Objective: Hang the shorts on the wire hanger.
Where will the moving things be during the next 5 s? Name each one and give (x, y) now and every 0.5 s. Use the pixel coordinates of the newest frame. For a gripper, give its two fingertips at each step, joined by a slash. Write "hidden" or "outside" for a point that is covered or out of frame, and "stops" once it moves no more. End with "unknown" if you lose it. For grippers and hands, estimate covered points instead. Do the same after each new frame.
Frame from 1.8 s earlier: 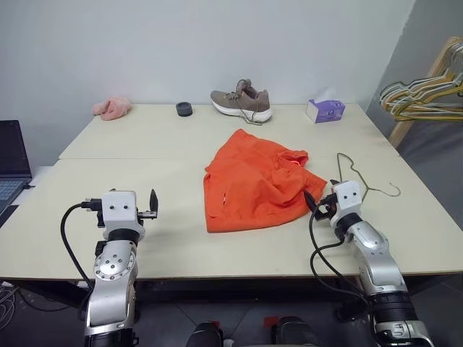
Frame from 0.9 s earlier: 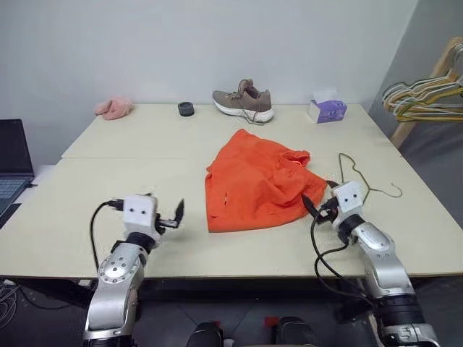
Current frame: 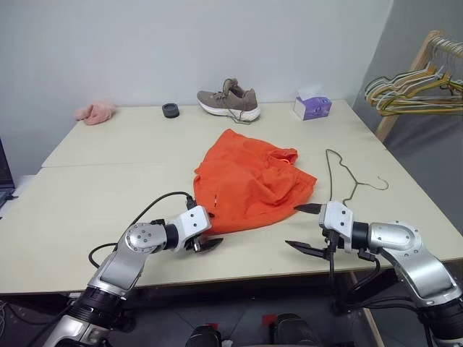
orange shorts: (247, 185) (237, 182) (229, 183) (232, 194) (238, 213) (244, 224) (248, 228) (240, 231) stops
olive green wire hanger: (347, 183) (336, 179) (333, 177) (334, 178) (335, 179) (337, 179) (339, 179) (327, 175) (321, 173) (328, 175) (335, 178)
left gripper: (215, 215)/(224, 239) (202, 222)/(206, 228) (191, 230)/(194, 233) (186, 253)/(188, 256) (191, 284)/(193, 289) (204, 279)/(207, 300) (218, 242)/(225, 282) (228, 210)/(238, 247) (229, 211)/(238, 247) (230, 211)/(238, 247) (232, 208)/(240, 244)
right gripper: (285, 241)/(294, 207) (296, 209)/(296, 181) (289, 193)/(287, 182) (298, 211)/(297, 209) (315, 236)/(314, 232) (321, 231)/(321, 216) (324, 208)/(332, 182) (325, 183)/(347, 174) (316, 183)/(336, 176) (324, 192)/(340, 184) (345, 201)/(359, 192)

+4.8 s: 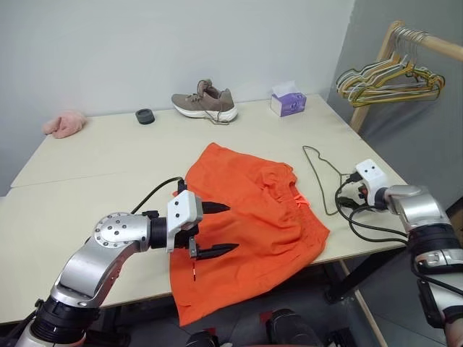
olive green wire hanger: (334, 177) (335, 180) (333, 179) (336, 183) (332, 185) (335, 178) (319, 157) (267, 163) (245, 166) (244, 168) (236, 175)
left gripper: (231, 208)/(239, 244) (233, 207)/(242, 243) (226, 192)/(239, 223) (222, 190)/(236, 222) (219, 190)/(235, 221) (208, 178)/(227, 203) (198, 160)/(219, 183) (211, 178)/(225, 203) (220, 194)/(228, 212) (223, 202)/(226, 207) (214, 207)/(216, 212)
right gripper: (336, 200)/(350, 190) (357, 203)/(371, 194) (331, 179)/(351, 173) (337, 183)/(350, 179) (349, 183)/(352, 181) (353, 176)/(356, 173) (334, 155)/(336, 152) (287, 155)/(288, 151) (264, 155)/(265, 152) (265, 163)/(267, 154) (278, 194)/(282, 160)

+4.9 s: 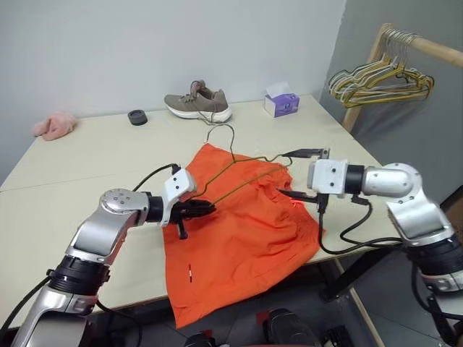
orange shorts: (237, 232) (233, 233) (233, 233) (233, 233) (233, 233) (233, 233) (232, 232) (231, 230) (231, 230) (231, 228) (234, 217)
olive green wire hanger: (234, 171) (245, 191) (250, 203) (253, 209) (279, 194) (332, 193) (343, 198) (334, 194) (332, 194) (326, 196) (317, 189)
left gripper: (214, 204)/(216, 209) (212, 220)/(214, 226) (215, 228)/(217, 234) (221, 227)/(222, 239) (200, 192)/(209, 208) (195, 208)/(206, 224) (202, 219)/(211, 238) (203, 220)/(212, 241) (205, 218)/(214, 238) (207, 217)/(216, 236) (206, 209)/(217, 228)
right gripper: (276, 189)/(281, 155) (287, 211)/(285, 176) (285, 220)/(285, 210) (288, 226)/(289, 222) (312, 228)/(313, 225) (349, 238)/(350, 235) (358, 246)/(359, 243) (350, 242)/(351, 240) (346, 241)/(347, 239) (339, 242)/(340, 240) (315, 228)/(317, 225)

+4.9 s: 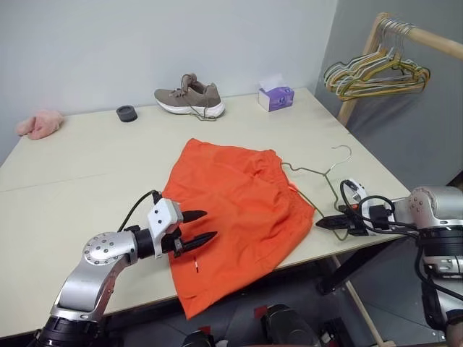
orange shorts: (234, 218) (234, 216) (231, 209) (225, 198) (222, 198) (221, 197) (215, 195) (210, 199) (205, 195) (201, 201) (199, 199)
olive green wire hanger: (318, 187) (314, 197) (308, 181) (287, 184) (283, 166) (272, 162) (253, 145) (249, 158) (238, 165) (229, 170) (225, 173)
left gripper: (208, 213)/(218, 232) (201, 193)/(214, 210) (201, 193)/(213, 210) (200, 193)/(213, 210) (200, 193)/(213, 210) (202, 194)/(214, 210) (192, 182)/(207, 200) (160, 141)/(181, 168) (177, 153)/(188, 183) (188, 169)/(196, 192) (195, 184)/(199, 191)
right gripper: (315, 225)/(317, 223) (315, 239)/(316, 236) (307, 217)/(308, 215) (300, 225)/(301, 223) (302, 204)/(303, 202) (295, 192)/(297, 189) (278, 176)/(279, 173) (277, 181)/(278, 178) (270, 181)/(272, 178) (265, 180)/(266, 177) (263, 179)/(264, 175)

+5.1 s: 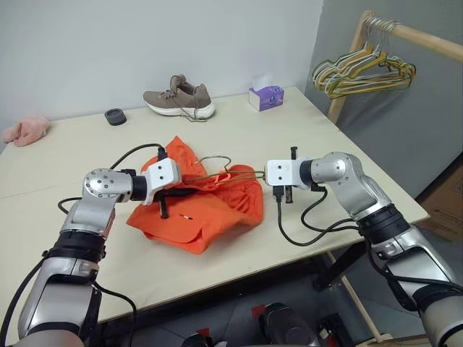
orange shorts: (198, 198) (202, 206) (195, 206) (192, 223) (191, 222) (192, 219) (196, 223) (198, 226) (198, 228) stops
olive green wire hanger: (224, 173) (225, 176) (221, 158) (215, 160) (211, 151) (209, 147) (211, 159) (218, 167) (227, 177) (239, 189) (239, 184)
left gripper: (196, 187)/(199, 191) (200, 190)/(203, 193) (192, 188)/(194, 191) (188, 198)/(190, 201) (186, 193)/(188, 196) (188, 189)/(189, 192) (190, 201)/(192, 204) (196, 209)/(198, 211) (201, 213)/(202, 215) (205, 218)/(207, 220) (203, 210)/(204, 212)
right gripper: (263, 179)/(263, 175) (272, 215)/(275, 184) (279, 200)/(284, 171) (281, 193)/(292, 169) (240, 202)/(254, 190) (248, 218)/(260, 203) (260, 220)/(266, 204) (256, 237)/(260, 211) (246, 249)/(250, 220) (241, 261)/(244, 231) (248, 241)/(254, 215)

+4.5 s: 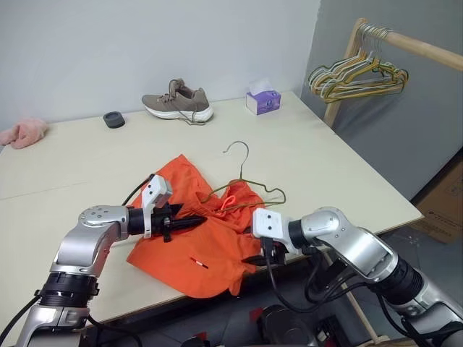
orange shorts: (197, 232) (197, 230) (198, 229) (198, 233) (196, 239) (195, 243) (195, 245) (195, 243) (193, 244) (191, 245) (189, 247)
olive green wire hanger: (239, 189) (239, 184) (239, 178) (234, 183) (232, 189) (230, 194) (231, 199) (225, 194) (219, 198) (214, 203) (205, 207)
left gripper: (205, 218)/(207, 220) (203, 210)/(204, 212) (200, 202)/(201, 204) (195, 205)/(197, 208) (195, 218)/(196, 220) (195, 225)/(196, 228) (198, 228)/(200, 231) (167, 192)/(182, 210) (162, 194)/(175, 212) (157, 197)/(167, 215) (153, 200)/(161, 218)
right gripper: (241, 261)/(244, 231) (248, 241)/(254, 215) (256, 220)/(264, 199) (267, 217)/(275, 195) (257, 208)/(260, 186) (258, 214)/(254, 194) (252, 207)/(251, 202) (249, 203)/(250, 200) (245, 203)/(245, 199) (242, 203)/(241, 199) (237, 202)/(235, 198)

